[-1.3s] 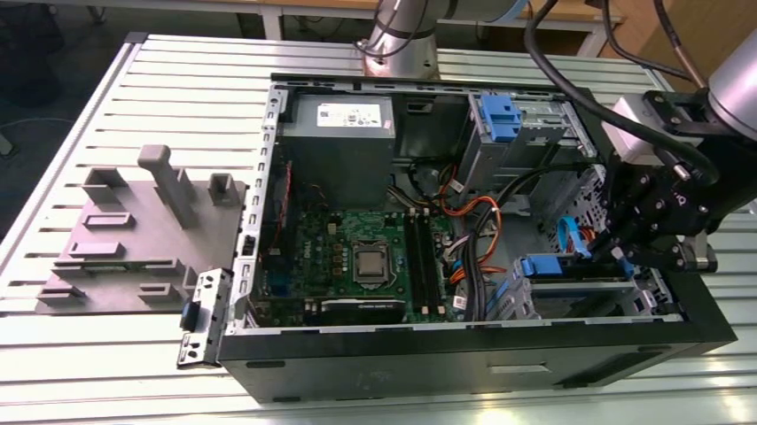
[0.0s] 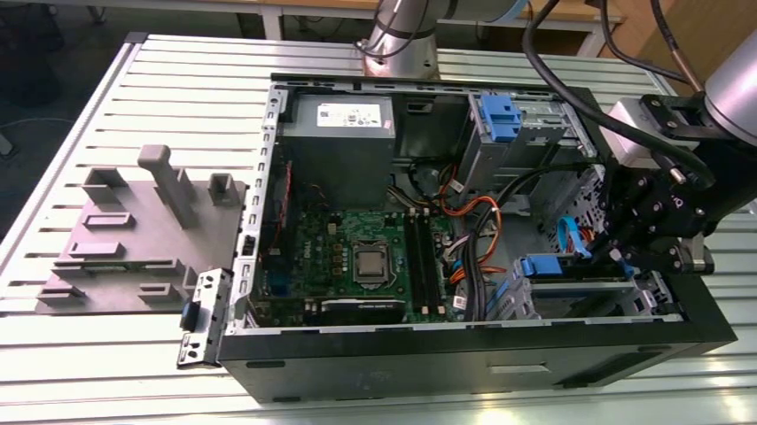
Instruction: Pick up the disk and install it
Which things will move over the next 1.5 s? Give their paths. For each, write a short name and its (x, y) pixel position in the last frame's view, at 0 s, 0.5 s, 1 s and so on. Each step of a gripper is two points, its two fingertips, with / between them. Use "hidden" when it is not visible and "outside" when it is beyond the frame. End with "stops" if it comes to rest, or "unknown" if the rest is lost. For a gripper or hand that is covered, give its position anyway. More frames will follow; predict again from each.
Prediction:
black robot gripper: (585, 255)/(590, 262) (585, 256)/(590, 263) (588, 251)/(593, 259) (594, 240)/(600, 248)

